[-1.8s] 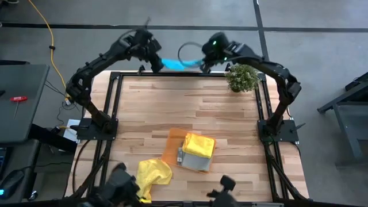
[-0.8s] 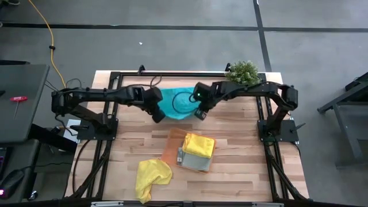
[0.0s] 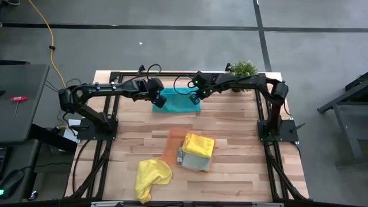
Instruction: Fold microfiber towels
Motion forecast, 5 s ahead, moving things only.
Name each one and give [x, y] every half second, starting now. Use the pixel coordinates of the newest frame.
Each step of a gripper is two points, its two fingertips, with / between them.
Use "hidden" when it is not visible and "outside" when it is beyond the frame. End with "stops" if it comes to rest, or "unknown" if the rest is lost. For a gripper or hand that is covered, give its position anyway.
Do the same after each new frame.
blue microfiber towel: [177, 99] [177, 98] [176, 97] [175, 95] [175, 95] [175, 95] [175, 95] [174, 96] [175, 101] [176, 107] [176, 105]
robot's left gripper: [155, 94]/[155, 94] [156, 92]/[156, 92] [154, 89]/[154, 89] [152, 84]/[154, 86] [157, 82]/[160, 87] [153, 99]/[154, 104] [154, 105]/[154, 109] [154, 106]/[155, 109] [154, 108]/[154, 110] [154, 118]/[154, 118] [154, 106]/[154, 106]
robot's right gripper: [198, 96]/[198, 96] [199, 91]/[199, 91] [198, 89]/[198, 89] [197, 87]/[199, 86] [193, 92]/[198, 87] [194, 106]/[196, 99] [193, 104]/[194, 96] [195, 109]/[194, 102] [198, 109]/[198, 108] [201, 117]/[201, 117] [198, 106]/[198, 106]

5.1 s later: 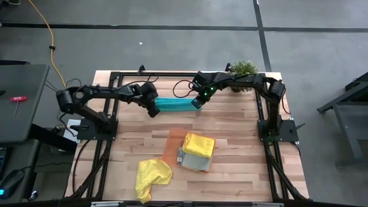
blue microfiber towel: [176, 105] [177, 102] [177, 101] [177, 101] [177, 101] [177, 101] [179, 101] [180, 102] [187, 104] [195, 106] [193, 107]
robot's left gripper: [154, 106]/[154, 106] [156, 100]/[156, 100] [153, 89]/[156, 93] [157, 96]/[159, 100] [158, 99]/[159, 102] [158, 101]/[160, 104] [161, 101]/[163, 104] [162, 103]/[163, 106] [163, 104]/[165, 107] [165, 99]/[166, 103] [171, 108]/[171, 108]
robot's right gripper: [198, 104]/[198, 104] [198, 102]/[198, 102] [198, 98]/[204, 94] [200, 105]/[206, 103] [197, 101]/[204, 101] [198, 102]/[204, 102] [198, 102]/[204, 102] [196, 103]/[202, 103] [200, 104]/[203, 104] [216, 106]/[216, 106] [212, 106]/[212, 106]

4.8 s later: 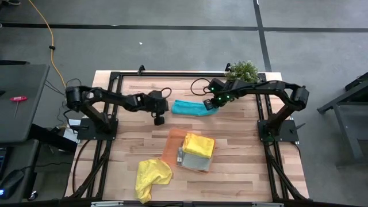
blue microfiber towel: [194, 108] [191, 107] [189, 107] stops
robot's left gripper: [168, 110]/[168, 110] [174, 108]/[174, 108] [175, 108]/[175, 108] [175, 108]/[175, 108] [175, 107]/[175, 107] [169, 97]/[169, 97] [180, 107]/[180, 107] [179, 111]/[179, 111] [175, 96]/[175, 96] [171, 94]/[171, 94] [171, 103]/[171, 103]
robot's right gripper: [212, 107]/[212, 107] [207, 106]/[207, 106] [196, 106]/[196, 106] [185, 105]/[185, 105] [178, 99]/[182, 100] [183, 99]/[188, 98] [195, 112]/[196, 110] [190, 113]/[190, 113] [192, 113]/[192, 113] [198, 106]/[199, 106] [197, 109]/[203, 108]

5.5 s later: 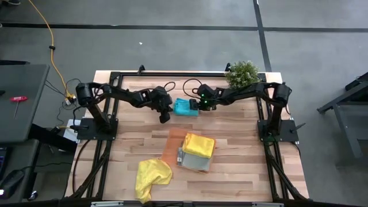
blue microfiber towel: [186, 107] [187, 108] [181, 106] [183, 141] [178, 147] [178, 144] [177, 140] stops
robot's left gripper: [172, 111]/[172, 111] [174, 113]/[174, 113] [160, 86]/[160, 86] [156, 82]/[156, 82] [155, 83]/[155, 83] [155, 83]/[155, 83] [155, 82]/[155, 82] [155, 82]/[155, 82] [157, 84]/[157, 84] [158, 84]/[158, 84] [160, 97]/[160, 97]
robot's right gripper: [190, 110]/[197, 111] [195, 108]/[195, 108] [185, 102]/[185, 102] [187, 134]/[187, 134] [179, 142]/[179, 142] [178, 139]/[178, 139] [181, 134]/[182, 129] [187, 131]/[186, 127] [179, 139]/[179, 139] [179, 135]/[179, 135] [198, 128]/[198, 128]

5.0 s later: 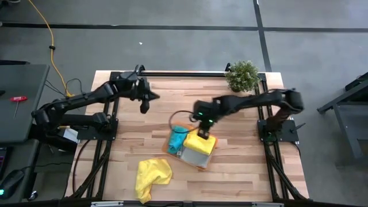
blue microfiber towel: [177, 140] [177, 140] [176, 138] [177, 125] [177, 108] [178, 101] stops
loose yellow microfiber towel: [151, 177] [151, 177] [151, 177] [151, 177] [151, 177] [151, 177] [151, 177] [151, 177] [151, 177] [156, 168] [163, 152]
orange plastic tray: [190, 146] [190, 146] [189, 143] [190, 128] [190, 108] [191, 100] stops
folded yellow towel: [200, 142] [200, 142] [198, 138] [198, 123] [198, 102] [198, 93] stops
folded grey towel: [193, 156] [193, 156] [194, 152] [194, 137] [196, 116] [197, 106] stops
robot's left gripper: [160, 97]/[160, 97] [158, 124]/[158, 124] [167, 131]/[167, 131] [173, 120]/[173, 120] [170, 103]/[170, 103] [169, 94]/[169, 94] [167, 94]/[167, 94] [160, 130]/[160, 131] [162, 148]/[161, 154] [164, 157]/[162, 163] [164, 159]/[164, 160]
robot's right gripper: [198, 128]/[198, 128] [222, 160]/[222, 160] [216, 144]/[216, 144] [214, 127]/[214, 127] [212, 101]/[212, 101] [213, 89]/[213, 89] [203, 87]/[203, 87] [199, 89]/[199, 89] [198, 90]/[198, 90] stops

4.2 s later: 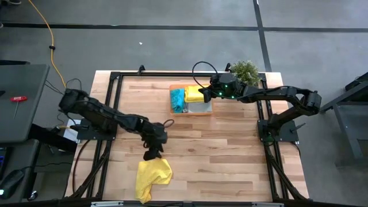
loose yellow microfiber towel: [151, 177] [159, 161] [166, 145] [170, 135] [167, 135] [161, 142] [161, 142] [161, 142] [161, 142] [161, 142] [165, 136]
robot's left gripper: [162, 152]/[161, 158] [162, 161]/[160, 166] [169, 144]/[169, 144] [165, 118]/[165, 118] [156, 146]/[156, 146] [146, 161]/[146, 161] stops
robot's right gripper: [198, 90]/[198, 90] [199, 91]/[199, 91] [197, 95]/[197, 95] [192, 108]/[192, 108] [193, 118]/[193, 115] [193, 130]/[192, 127] [184, 133]/[184, 129] [182, 130]/[182, 126] [181, 131]/[181, 127] [179, 131]/[180, 128] [182, 132]/[182, 131]

